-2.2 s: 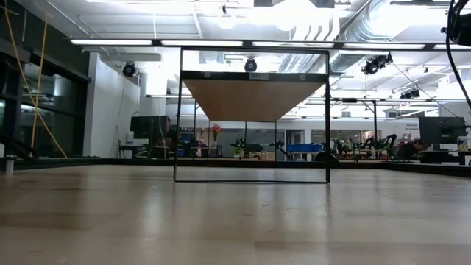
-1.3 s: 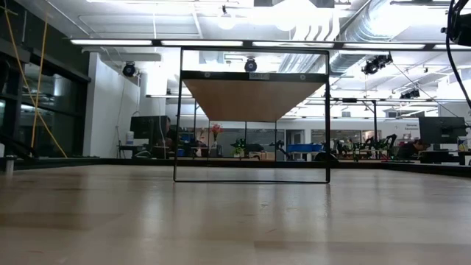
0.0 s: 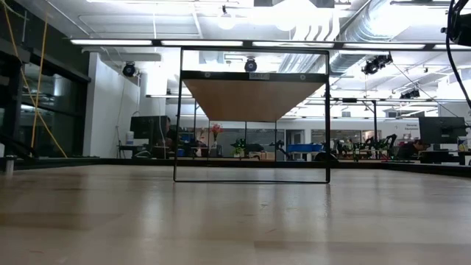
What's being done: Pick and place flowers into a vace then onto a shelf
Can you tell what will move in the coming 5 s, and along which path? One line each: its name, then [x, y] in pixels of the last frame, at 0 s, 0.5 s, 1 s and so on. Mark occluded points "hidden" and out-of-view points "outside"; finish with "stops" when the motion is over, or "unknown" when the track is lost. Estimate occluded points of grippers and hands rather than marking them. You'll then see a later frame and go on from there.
purple flowers with green stems: hidden hidden [7, 4] [7, 4] [11, 6] [21, 8] [38, 12] [47, 14] [48, 14] [48, 14] [31, 12]

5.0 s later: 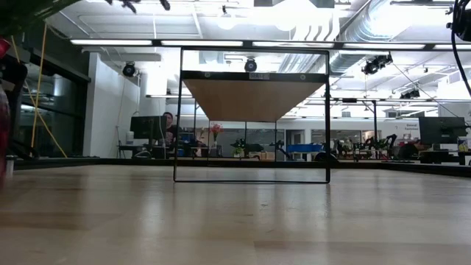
red glass vase: [3, 119] [12, 125] [16, 125] [16, 125] [16, 125] [16, 125] [16, 125] [16, 125] [16, 125] [36, 127] [38, 127]
purple flowers with green stems: [31, 12] [28, 13] [34, 15] [34, 15] [34, 15] [34, 15] [34, 15] [34, 15] [34, 15] [59, 17] [60, 17]

